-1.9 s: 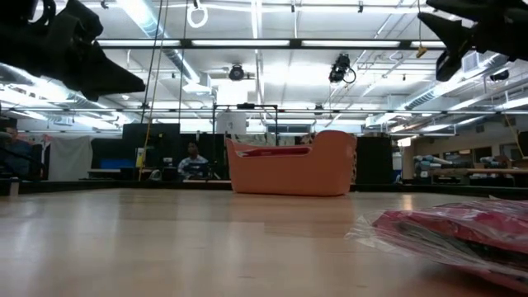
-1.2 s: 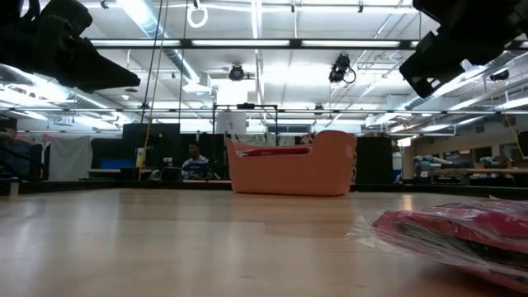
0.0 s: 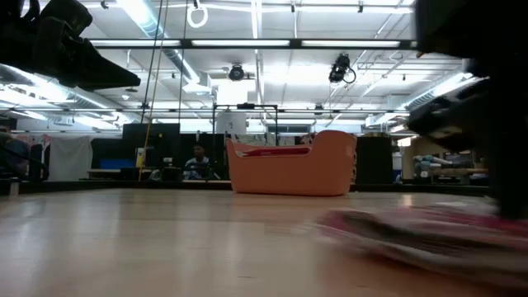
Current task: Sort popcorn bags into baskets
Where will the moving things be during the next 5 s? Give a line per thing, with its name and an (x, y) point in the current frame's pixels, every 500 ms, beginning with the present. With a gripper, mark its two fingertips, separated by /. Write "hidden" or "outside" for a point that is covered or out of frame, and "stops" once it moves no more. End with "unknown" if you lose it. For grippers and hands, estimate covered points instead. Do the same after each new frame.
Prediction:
red popcorn bag: (437, 238) (400, 226) (362, 213) (324, 201) (328, 201) (313, 189) (285, 151) (267, 113) (265, 110) (270, 125) (274, 140)
robot's right gripper: (508, 235)/(477, 232) (348, 201)/(342, 197) (353, 179)/(340, 174) (355, 196)/(333, 182) (364, 216)/(350, 205) (345, 199)/(344, 199) (286, 108)/(286, 108) (267, 87)/(267, 87) (270, 78)/(270, 78) (280, 113)/(281, 113) (303, 127)/(304, 127)

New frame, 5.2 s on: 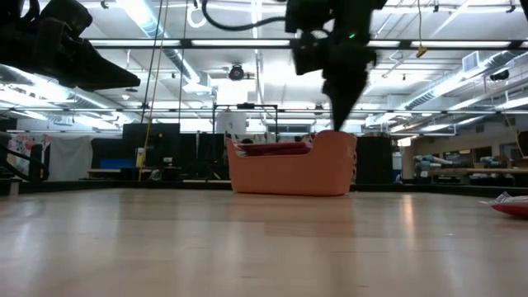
red popcorn bag: (518, 206) (518, 206) (518, 206) (506, 206) (456, 203) (403, 201) (350, 199) (318, 198) (319, 198) (322, 198) (325, 197)
robot's right gripper: (338, 130)/(337, 131) outside outside outside (430, 168)/(430, 168) (503, 206)/(502, 205) (364, 191)/(364, 190) (315, 150)/(315, 150) (367, 194)/(366, 193) (382, 197)/(382, 196) (349, 175)/(346, 174)

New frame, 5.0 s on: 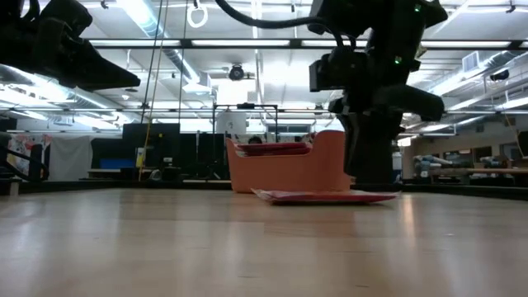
red popcorn bag: (325, 197) (325, 197) (325, 197) (322, 197) (308, 184) (274, 125) (278, 122) (281, 132) (281, 136) stops
robot's left gripper: (140, 82)/(139, 81) (140, 82)/(139, 81) (140, 82)/(139, 81) (140, 82)/(139, 81) (140, 82)/(139, 81) (140, 82)/(139, 81) (140, 82)/(139, 81) (140, 82)/(139, 81) (140, 82)/(139, 81) (146, 42)/(145, 38) (139, 28)/(137, 22)
robot's right gripper: (349, 175)/(346, 174) (320, 168)/(314, 156) (340, 201)/(332, 185) (339, 206)/(334, 197) (334, 197)/(333, 196) (282, 98)/(281, 98) (279, 99)/(279, 99) (282, 124)/(282, 123) (291, 123)/(294, 121) (315, 92)/(317, 93) (348, 95)/(350, 98)

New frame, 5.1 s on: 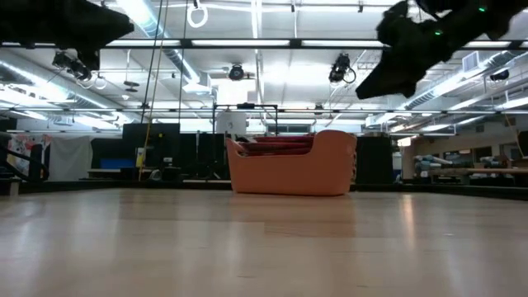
robot's left gripper: (135, 28)/(133, 22) (118, 10)/outside (115, 6)/outside (118, 8)/outside (128, 45)/(123, 37) (143, 64)/(142, 59) (143, 76)/(145, 72) (144, 75)/(145, 71) (142, 78)/(144, 74) (143, 76)/(145, 72) (144, 71)/(145, 66)
robot's right gripper: (356, 92)/(357, 96) (371, 84)/(372, 89) (377, 64)/(377, 70) (394, 27)/(393, 36) (407, 40)/(405, 49) (404, 73)/(402, 80) (405, 70)/(403, 77) stops

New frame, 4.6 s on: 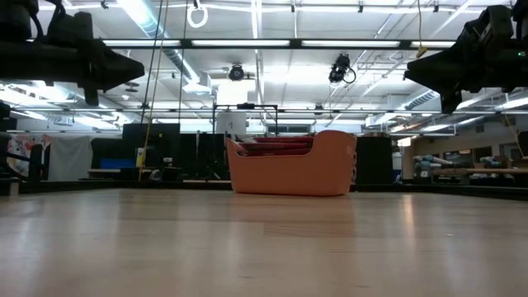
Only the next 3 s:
robot's left gripper: (144, 74)/(145, 70) (144, 69)/(144, 64) (143, 64)/(142, 58) (139, 58)/(137, 52) stops

